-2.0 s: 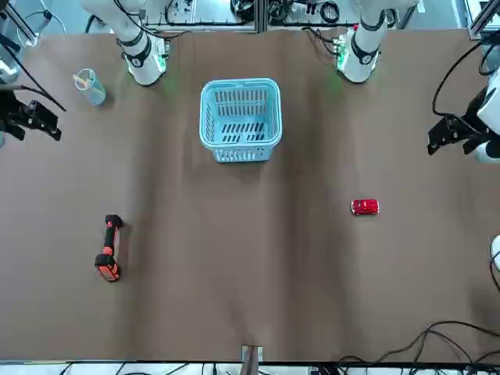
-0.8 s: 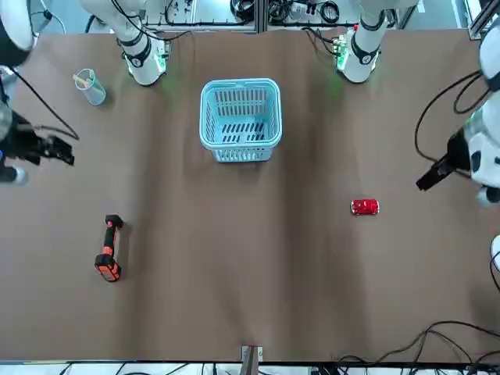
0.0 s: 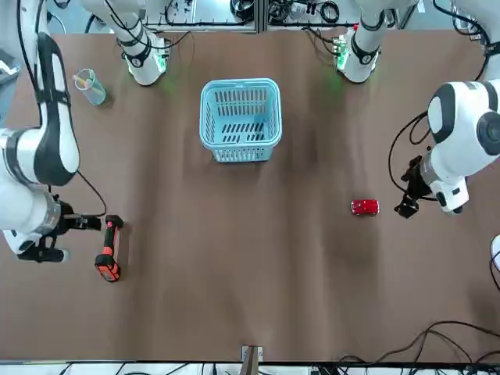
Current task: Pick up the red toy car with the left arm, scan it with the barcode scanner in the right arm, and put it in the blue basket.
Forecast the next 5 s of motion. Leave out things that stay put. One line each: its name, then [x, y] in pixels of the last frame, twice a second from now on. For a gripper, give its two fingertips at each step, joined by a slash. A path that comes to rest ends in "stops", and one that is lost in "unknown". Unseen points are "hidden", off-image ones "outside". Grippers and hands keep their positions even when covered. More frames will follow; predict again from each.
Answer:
red toy car: [365, 207] [365, 207] [365, 207] [365, 207] [365, 207] [364, 207] [362, 208] [357, 218] [352, 214] [328, 193] [309, 182]
black and orange barcode scanner: [109, 249] [109, 249] [109, 249] [109, 249] [109, 249] [110, 249] [111, 249] [112, 249] [112, 249] [118, 243] [135, 224]
left gripper: [101, 229]/[101, 221] [112, 247]/[113, 241] [116, 250]/[117, 245] [121, 250]/[122, 244] [124, 244]/[124, 239] [124, 242]/[124, 237] [120, 242]/[120, 237] [119, 243]/[119, 238] [118, 243]/[118, 238] [125, 237]/[125, 232] [139, 219]/[139, 214]
right gripper: [406, 218]/[395, 209] [395, 222]/[384, 213] [388, 216]/[380, 208] [383, 221]/[375, 209] [378, 221]/[372, 208] [373, 222]/[368, 207] [370, 220]/[367, 205] [367, 230]/[364, 213] [362, 230]/[359, 211] [338, 209]/[336, 190] [320, 197]/[318, 180]

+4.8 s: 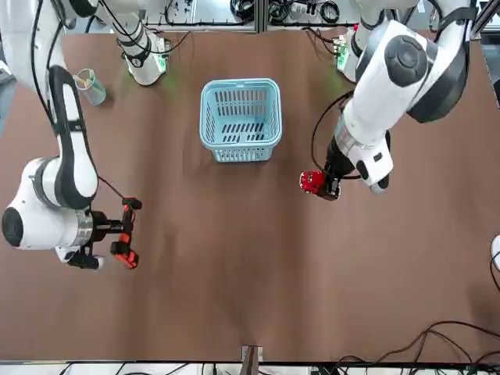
red toy car: [316, 183] [299, 182] [283, 181] [279, 183] [274, 184] [270, 180] [267, 175] [266, 174] [267, 174] [266, 170] [260, 155]
black and orange barcode scanner: [127, 234] [147, 209] [166, 186] [181, 169] [196, 152] [207, 142] [209, 144] [209, 151] [210, 152] [202, 155] [149, 181]
left gripper: [131, 229]/[131, 223] [150, 204]/[149, 199] [168, 181]/[167, 176] [181, 166]/[179, 160] [195, 150]/[191, 145] [204, 141]/[200, 135] [205, 143]/[201, 137] [206, 149]/[202, 144] [208, 150]/[204, 144] [200, 152]/[196, 146] [151, 174]/[148, 167]
right gripper: [327, 198]/[326, 180] [309, 196]/[308, 178] [293, 195]/[292, 177] [287, 195]/[286, 177] [281, 195]/[280, 178] [275, 192]/[275, 174] [273, 188]/[273, 170] [273, 187]/[273, 169] [273, 186]/[273, 168] [272, 183]/[272, 165] [266, 167]/[266, 150]

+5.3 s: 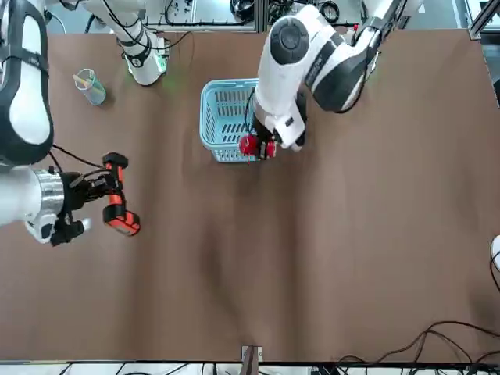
red toy car: [257, 146] [252, 129] [247, 112] [245, 109] [245, 115] [243, 120] [240, 124] [237, 128] [237, 129] [238, 133] [237, 135]
black and orange barcode scanner: [118, 197] [107, 219] [95, 241] [97, 250] [104, 249] [107, 248] stops
left gripper: [121, 187]/[120, 179] [112, 208]/[111, 200] [103, 228]/[103, 221] [104, 237]/[104, 231] [112, 237]/[112, 231] [115, 237]/[115, 232] [115, 237]/[115, 232] [118, 234]/[118, 229] [124, 240]/[124, 231] [113, 241]/[113, 229] [91, 234]/[91, 225]
right gripper: [262, 158]/[262, 141] [256, 139]/[256, 123] [251, 121]/[251, 106] [249, 117]/[249, 103] [248, 122]/[248, 109] [244, 127]/[245, 114] [240, 132]/[241, 118] [236, 136]/[237, 122] [235, 137]/[237, 123] [237, 141]/[238, 127] [237, 142]/[237, 129]

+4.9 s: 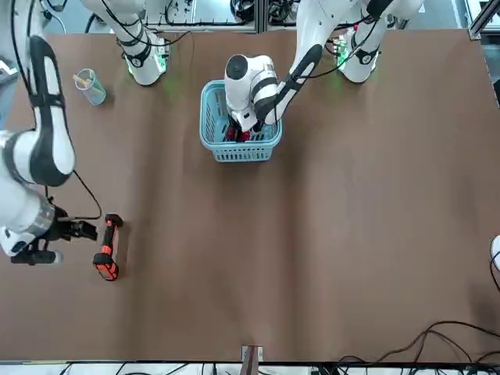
left gripper: [96, 239]/[96, 230] [70, 216]/[71, 208] [57, 193]/[58, 186] [48, 166]/[50, 158] [47, 162]/[49, 153] [45, 159]/[47, 150] [48, 159]/[50, 151] [51, 160]/[53, 152] [52, 162]/[54, 153] [49, 164]/[51, 156] [48, 167]/[50, 158]
right gripper: [237, 142]/[237, 129] [237, 143]/[233, 131] [237, 143]/[232, 131] [234, 145]/[231, 133] [240, 141]/[236, 130] [279, 166]/[274, 159] [322, 170]/[317, 161] [366, 173]/[361, 164] [401, 166]/[396, 156] [417, 144]/[414, 135] [417, 133]/[414, 124]

